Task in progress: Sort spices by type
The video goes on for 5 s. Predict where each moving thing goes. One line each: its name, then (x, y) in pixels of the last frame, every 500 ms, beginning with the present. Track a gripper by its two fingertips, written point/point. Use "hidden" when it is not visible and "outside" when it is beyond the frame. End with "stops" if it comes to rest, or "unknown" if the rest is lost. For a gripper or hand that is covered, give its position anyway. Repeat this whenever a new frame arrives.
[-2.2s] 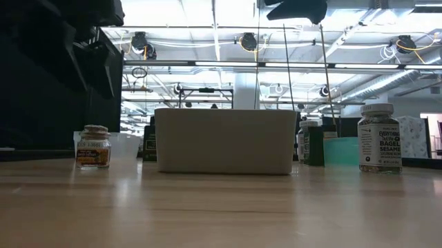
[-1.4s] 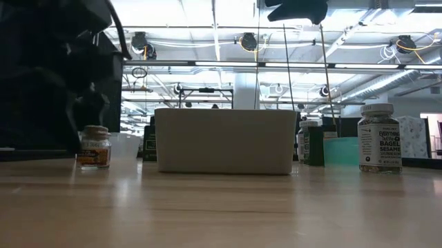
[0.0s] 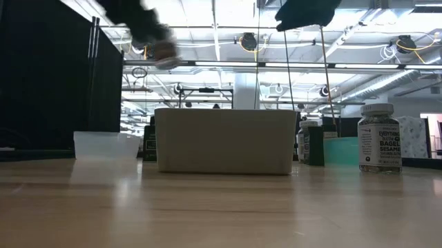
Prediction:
small glass spice jar with cork lid: (164, 49) (197, 88) hidden hidden hidden hidden hidden hidden hidden hidden hidden
robot's left gripper: (173, 52)/(166, 44) (204, 89)/(203, 87) (212, 116)/(213, 116) (200, 129)/(199, 129) (199, 131)/(198, 132) (199, 131)/(198, 133) (199, 131)/(198, 133) (200, 129)/(199, 133) (203, 101)/(202, 101) (132, 69)/(114, 51) (70, 68)/(29, 43)
robot's right gripper: (276, 21)/(279, 29) (291, 25)/(294, 32) (299, 23)/(301, 32) (298, 24)/(300, 32) (299, 24)/(300, 32) (298, 24)/(301, 32) (298, 24)/(301, 32) (298, 24)/(301, 32) (298, 24)/(301, 32) (296, 20)/(299, 29) (287, 10)/(291, 22)

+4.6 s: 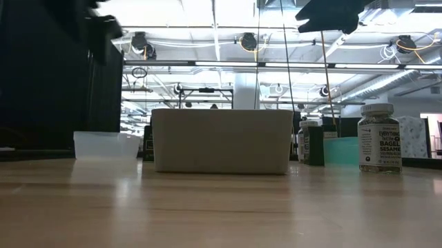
robot's left gripper: (107, 71)/(83, 51) (76, 69)/(38, 47) (93, 72)/(67, 60) (104, 71)/(82, 63) (81, 70)/(45, 52) outside outside outside outside outside outside
robot's right gripper: (296, 20)/(299, 30) (286, 5)/(289, 18) outside/(281, 11) (279, 9)/(286, 18) stops

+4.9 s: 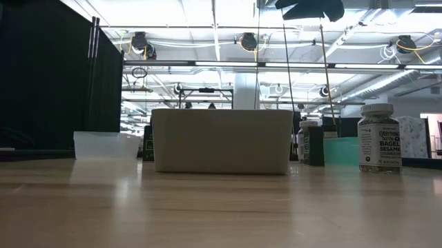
seasoning jar with white lid and label: hidden hidden (25, 52) (88, 48) (125, 67) (115, 103) (117, 107) (118, 125) (118, 138) stops
robot's left gripper: outside outside outside (127, 23)/(128, 22) (123, 55)/(133, 56) (112, 93)/(122, 94) (112, 98)/(123, 99) (111, 126)/(121, 126) stops
robot's right gripper: (277, 8)/(283, 18) (277, 8)/(283, 18) (277, 8)/(283, 18) (279, 14)/(286, 24) (280, 16)/(287, 25) stops

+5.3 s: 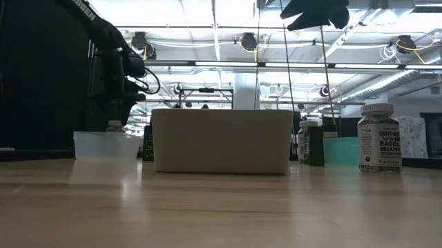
robot's left gripper: (110, 126)/(122, 127) (106, 125)/(120, 127) (110, 99)/(124, 100) (134, 96)/(142, 95) (130, 118)/(130, 118) (123, 129)/(124, 129) (120, 127)/(120, 127) (119, 118)/(119, 118) (83, 131)/(83, 131) (78, 132)/(78, 132) (115, 134)/(115, 134)

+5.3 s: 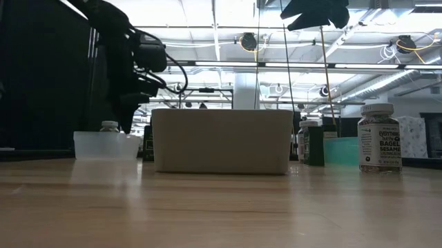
robot's left gripper: (127, 135)/(127, 135) (120, 137)/(120, 137) (118, 135)/(118, 135) (132, 98)/(132, 98) (138, 48)/(137, 48) (118, 8)/(117, 8) outside stops
robot's right gripper: (282, 19)/(289, 28) (282, 19)/(289, 28) (282, 19)/(289, 28) (281, 22)/(288, 31) (270, 25)/(278, 37) (259, 25)/(271, 35) (311, 58)/(327, 62) (307, 71)/(324, 73) (296, 78)/(312, 80) (330, 55)/(335, 64) (359, 32)/(374, 40)

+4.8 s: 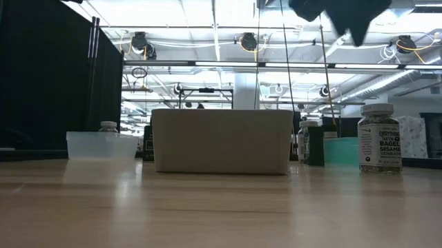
robot's right gripper: (346, 39)/(361, 47) (342, 54)/(360, 57) (309, 76)/(327, 79) (323, 81)/(342, 81) (316, 80)/(334, 83) (313, 81)/(331, 84) (308, 78)/(328, 81) (319, 82)/(339, 83) (300, 78)/(320, 83) (330, 59)/(341, 70) (413, 20)/(433, 33)

